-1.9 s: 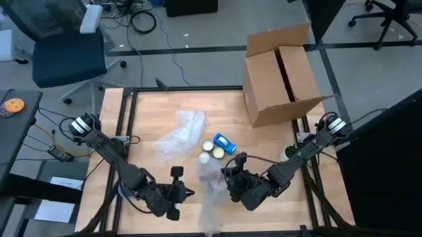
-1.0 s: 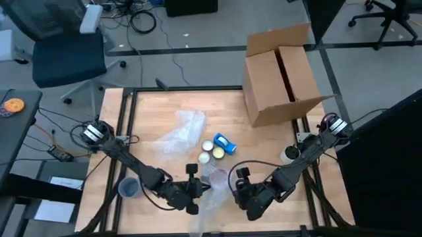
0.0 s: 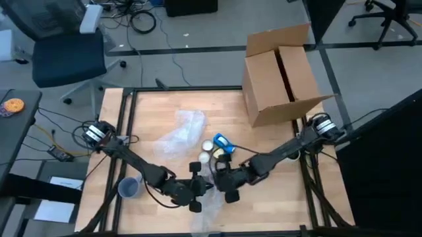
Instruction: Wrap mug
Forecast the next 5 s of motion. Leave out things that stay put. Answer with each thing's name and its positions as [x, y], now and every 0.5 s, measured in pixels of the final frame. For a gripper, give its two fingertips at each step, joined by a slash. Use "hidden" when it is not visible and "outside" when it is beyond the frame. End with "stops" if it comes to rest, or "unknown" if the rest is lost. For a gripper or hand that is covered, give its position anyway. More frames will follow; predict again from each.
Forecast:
clear bubble wrap sheet: [211, 196] [216, 197] [220, 199] [224, 200] [231, 197] [233, 194] [231, 194] [229, 194] [229, 194] [232, 195] [234, 196]
left gripper: [214, 185]/[214, 186] [200, 184]/[200, 186] [203, 187]/[203, 188] [205, 189]/[205, 191] [211, 195]/[210, 196] [201, 192]/[200, 194] [193, 189]/[193, 191] [201, 194]/[201, 196] [211, 194]/[211, 196] [216, 188]/[216, 190] [216, 188]/[216, 190]

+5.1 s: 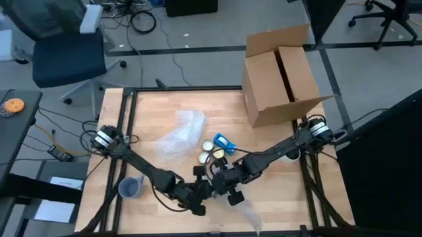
left gripper: [216, 188]/[216, 190] [211, 189]/[210, 191] [203, 187]/[202, 189] [206, 182]/[206, 184] [204, 184]/[204, 186] [202, 168]/[202, 170] [199, 173]/[198, 175] [196, 176]/[196, 178] [194, 180]/[194, 182] [195, 183]/[194, 185] [195, 184]/[195, 186]
right gripper: [215, 176]/[219, 186] [216, 172]/[220, 183] [216, 172]/[220, 183] [220, 175]/[223, 185] [228, 181]/[227, 189] [246, 203]/[241, 215] [257, 215]/[251, 226] [263, 211]/[258, 221] [263, 207]/[259, 218] [265, 207]/[263, 219] [262, 210]/[260, 218]

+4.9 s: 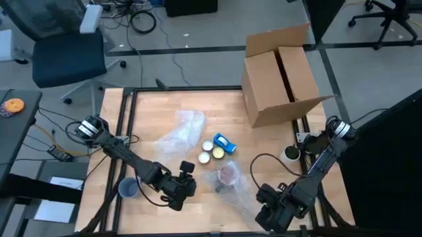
clear bubble wrap sheet: [235, 192] [234, 193] [234, 194] [233, 194] [232, 194] [230, 194] [226, 194] [223, 194] [221, 193] stops
left gripper: [195, 184]/[194, 186] [196, 184]/[195, 186] [196, 184]/[195, 186] [197, 185]/[197, 187] [198, 185]/[197, 187] [198, 185]/[197, 187] [198, 187]/[196, 191] [196, 189]/[193, 196] stops
right gripper: [262, 210]/[260, 219] [261, 212]/[260, 218] [261, 215]/[260, 217] [258, 213]/[258, 215] [257, 212]/[256, 214] [251, 216]/[250, 218] [239, 219]/[239, 221] [229, 216]/[228, 218] [226, 216]/[225, 218] [223, 215]/[223, 217] [218, 211]/[217, 215]

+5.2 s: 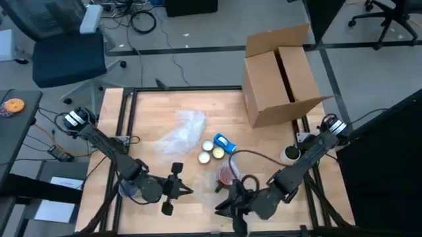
left gripper: [194, 191]/[193, 192] [199, 176]/[198, 178] [198, 172]/[198, 174] [197, 189]/[197, 191] [196, 205]/[195, 207] [193, 205]/[193, 207] [189, 190]/[188, 193] [191, 170]/[190, 177] [190, 174]/[189, 183] [195, 180]/[193, 188] [196, 183]/[195, 186]
right gripper: [215, 208]/[214, 213] [224, 226]/[225, 231] [234, 226]/[234, 228] [234, 211]/[233, 214] [233, 196]/[233, 199] [220, 181]/[219, 184] [217, 178]/[217, 181] [219, 180]/[218, 183] [219, 180]/[218, 183] [219, 182]/[219, 185] [226, 194]/[226, 197]

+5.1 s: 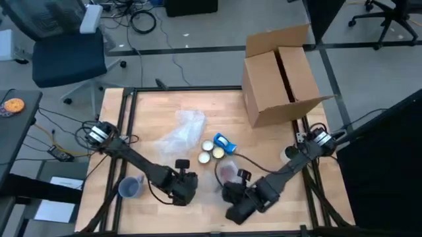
clear bubble wrap sheet: [222, 185] [223, 183] [223, 183] [224, 183] [225, 182] [226, 181] [226, 182] [226, 182] [224, 187] [216, 199] [217, 202]
left gripper: [196, 184]/[196, 186] [197, 177]/[197, 179] [198, 179]/[198, 182] [200, 184]/[200, 187] [201, 189]/[201, 192] [203, 191]/[202, 193] [205, 194]/[204, 195] [207, 195]/[207, 196] [208, 192]/[207, 194] [189, 202]/[188, 205] [183, 209]/[179, 218]
right gripper: [228, 197]/[228, 200] [237, 207]/[237, 209] [232, 202]/[231, 204] [222, 193]/[222, 195] [213, 184]/[213, 186] [227, 187]/[227, 190] [213, 182]/[213, 185] [205, 177]/[205, 180] [209, 176]/[210, 179] [222, 196]/[222, 197] [218, 190]/[218, 192]

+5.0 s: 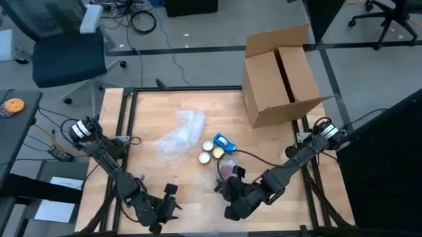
clear bubble wrap sheet: [217, 202] [217, 203] [216, 203] [217, 203] [217, 203] [218, 203] [220, 203] [223, 203] [228, 201] [232, 194] [234, 189]
left gripper: [183, 209]/[179, 218] [183, 222]/[180, 230] [184, 229]/[180, 236] outside outside [187, 236]/[185, 236] [192, 236]/[190, 236] [202, 236]/[200, 236] [215, 230]/[213, 231] [226, 204]/[224, 206] [232, 189]/[231, 191]
right gripper: [218, 190]/[218, 192] [218, 189]/[218, 191] [221, 194]/[221, 196] [231, 208]/[231, 211] [241, 221]/[241, 224] [246, 227]/[246, 230] [246, 230]/[246, 233] [245, 233]/[245, 235] [247, 235]/[247, 236] [251, 235]/[251, 236] [254, 235]/[254, 236]

